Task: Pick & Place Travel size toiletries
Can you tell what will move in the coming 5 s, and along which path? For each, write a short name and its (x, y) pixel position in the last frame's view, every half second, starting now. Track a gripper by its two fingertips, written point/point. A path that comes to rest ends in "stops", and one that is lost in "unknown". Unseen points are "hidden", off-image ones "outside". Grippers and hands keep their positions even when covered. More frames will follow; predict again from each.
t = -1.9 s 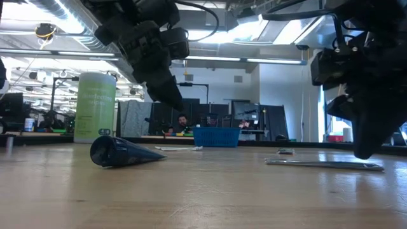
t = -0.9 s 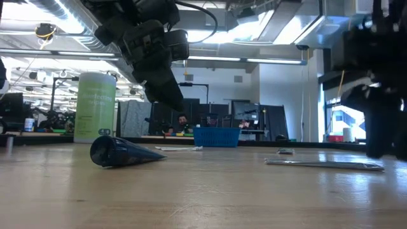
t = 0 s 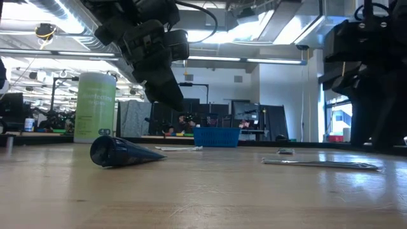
black comb in clear wrapper: (321, 165) (321, 165) (319, 164) (327, 165) (334, 165) (338, 165) (335, 164) (327, 162) (315, 159) (303, 157) (293, 156)
robot's left gripper: (182, 109)/(181, 98) (182, 109)/(181, 98) (182, 109)/(181, 98) (182, 109)/(181, 98) (182, 109)/(181, 98) (183, 108)/(182, 98) (201, 125)/(199, 112) (227, 128)/(225, 111) (234, 131)/(232, 114) (244, 148)/(241, 128) (249, 154)/(245, 133)
robot's right gripper: (379, 152)/(356, 146) (382, 175)/(356, 164) (380, 180)/(361, 172) (374, 177)/(368, 175) (381, 173)/(381, 173) (380, 161)/(380, 161) (377, 158)/(377, 158) (371, 155)/(371, 155) (362, 149)/(362, 149) (345, 142)/(345, 142) (330, 136)/(330, 136)

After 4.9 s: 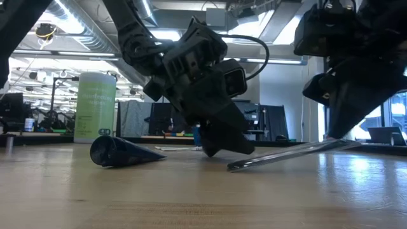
black comb in clear wrapper: (294, 155) (290, 160) (287, 165) (280, 168) (270, 168) (262, 168) (254, 159) (251, 151) (272, 155) (268, 149) (267, 147)
robot's left gripper: (249, 152)/(245, 132) (243, 162)/(239, 141) (241, 166)/(238, 145) (241, 166)/(238, 145) (241, 166)/(238, 145) (239, 167)/(236, 147) (239, 168)/(235, 147) (238, 168)/(235, 147) (230, 161)/(223, 135) (229, 166)/(223, 150) (231, 142)/(224, 124)
robot's right gripper: (335, 138)/(335, 138) (320, 133)/(319, 133) (333, 130)/(332, 130) (366, 175)/(342, 171) (354, 165)/(330, 159) (328, 168)/(306, 160) (312, 190)/(296, 178) (308, 186)/(307, 185) (328, 173)/(326, 173) (330, 167)/(329, 167) (331, 165)/(330, 165)

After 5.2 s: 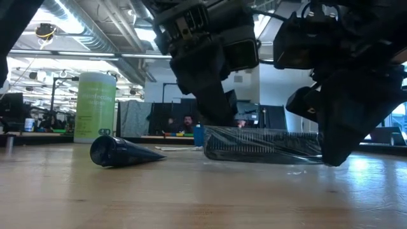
black comb in clear wrapper: (267, 146) (254, 141) (243, 134) (240, 131) (229, 112) (173, 38) (99, 32) (27, 52) (2, 62) hidden hidden
robot's left gripper: (231, 131)/(223, 110) (229, 142)/(221, 130) (212, 148)/(207, 142) (202, 143)/(201, 143) (191, 122)/(191, 122) (148, 54)/(148, 53) (75, 47)/(76, 46) outside outside outside outside
robot's right gripper: (331, 165)/(329, 165) (308, 159)/(306, 160) (296, 154)/(295, 154) (294, 150)/(293, 151) (324, 75)/(304, 95) (325, 85)/(318, 89) (301, 83)/(301, 83) (296, 59)/(296, 59) (301, 57)/(301, 57) stops

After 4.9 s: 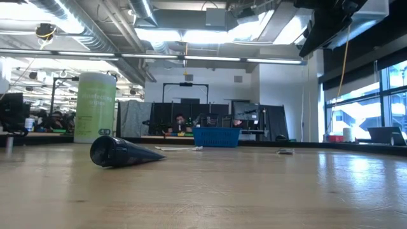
white bandage packets: (179, 149) (179, 149) (179, 149) (179, 149) (179, 149) (179, 149) (179, 149) (179, 149) (177, 148) (176, 146) (186, 135)
robot's left gripper: outside outside outside (75, 34)/(80, 28) (128, 52)/(135, 50) (197, 76)/(203, 72) (193, 104)/(199, 103) (202, 139)/(207, 139) (195, 147)/(200, 148) (194, 149)/(195, 149) (204, 136)/(204, 136)
robot's right gripper: (301, 56)/(301, 56) (301, 56)/(301, 56) (297, 49)/(297, 50) (288, 37)/(287, 40) (313, 54)/(312, 56) (317, 99)/(316, 100) (291, 92)/(289, 94) (292, 93)/(290, 95) (292, 93)/(290, 95) (292, 93)/(290, 94) (290, 85)/(288, 87)

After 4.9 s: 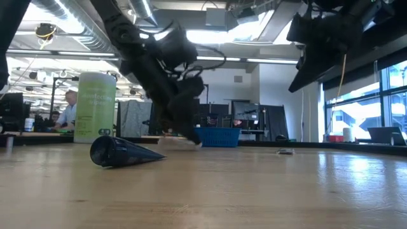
white bandage packets: (179, 144) (211, 102) (225, 55) (229, 40) (242, 37) (262, 42) (281, 47) (371, 56) hidden hidden hidden
robot's left gripper: (199, 143)/(199, 143) (232, 87)/(232, 87) (242, 25)/(242, 25) (246, 7)/(246, 6) outside outside (247, 7)/outside (249, 14)/outside (250, 17)/outside stops
robot's right gripper: (291, 90)/(290, 92) (291, 70)/(288, 73) (272, 63)/(267, 66) (263, 47)/(255, 52) (256, 38)/(251, 41) (256, 37)/(256, 37) (294, 51)/(294, 51) (391, 49)/(391, 49) outside outside outside

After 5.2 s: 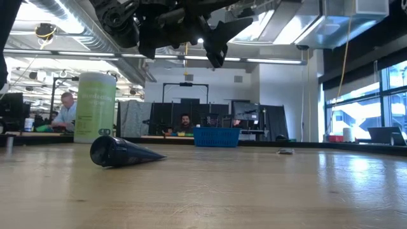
robot's left gripper: (250, 17)/outside (250, 17)/outside (250, 17)/outside (250, 17)/outside (251, 18)/outside (251, 18)/outside (250, 18)/outside (218, 56)/(217, 46) (183, 73)/(185, 70) stops
robot's right gripper: outside outside outside outside outside outside (352, 69)/(351, 69) (307, 91)/(304, 90) (283, 107)/(279, 106) (290, 147)/(287, 143) (289, 154)/(288, 151)

